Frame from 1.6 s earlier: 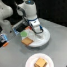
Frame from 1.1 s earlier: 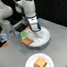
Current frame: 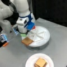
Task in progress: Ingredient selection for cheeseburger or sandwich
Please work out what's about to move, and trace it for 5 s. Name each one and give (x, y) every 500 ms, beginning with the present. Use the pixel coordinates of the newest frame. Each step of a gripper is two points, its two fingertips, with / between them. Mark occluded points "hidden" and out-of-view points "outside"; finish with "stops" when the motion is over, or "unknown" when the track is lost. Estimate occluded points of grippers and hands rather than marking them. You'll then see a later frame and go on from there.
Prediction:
robot gripper: (30, 29)/(25, 34) (29, 30)/(24, 36) (29, 31)/(23, 38) (27, 33)/(22, 40) (25, 35)/(21, 42) (24, 36)/(22, 44) (24, 37)/(22, 45) (24, 37)/(22, 46) (23, 37)/(23, 45) (24, 36)/(24, 45) (25, 36)/(25, 44)

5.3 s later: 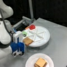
brown bread slice: (27, 41) (27, 41) (27, 40) (27, 40) (25, 41) (26, 43) (30, 46) (34, 50) (36, 53) (37, 56) (39, 59)
robot gripper: (26, 35)/(25, 44) (25, 37)/(25, 43) (25, 39)/(25, 41) (24, 40)/(24, 41) (23, 41)/(23, 42) (23, 42)/(23, 44) (27, 46)/(27, 47) (31, 49)/(30, 51) (33, 52)/(33, 54) (35, 54)/(35, 56) (38, 56)/(37, 58)

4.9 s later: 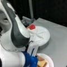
brown bread slice: (39, 58) (40, 59) (40, 60) (39, 61) (38, 61) (38, 61) (40, 60) (41, 60) (41, 60) (42, 60) (42, 60)
robot gripper: (37, 56)/(37, 58) (39, 57)/(38, 59) (39, 57)/(38, 59) (38, 58)/(37, 60) (38, 58)/(37, 60) (38, 58)/(37, 60) (39, 57)/(39, 59) (40, 57)/(39, 59) (40, 57)/(40, 59) (41, 57)/(40, 59) (41, 57)/(40, 59)

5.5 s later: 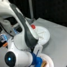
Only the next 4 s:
brown bread slice: (42, 61) (42, 61) (41, 61) (43, 58) (44, 56) stops
robot gripper: (41, 58)/(40, 59) (40, 58)/(40, 60) (40, 58)/(40, 60) (41, 56)/(39, 62) (41, 55)/(38, 63) (41, 54)/(38, 63) (42, 51)/(37, 59) (43, 44)/(35, 51) (38, 32)/(31, 39)

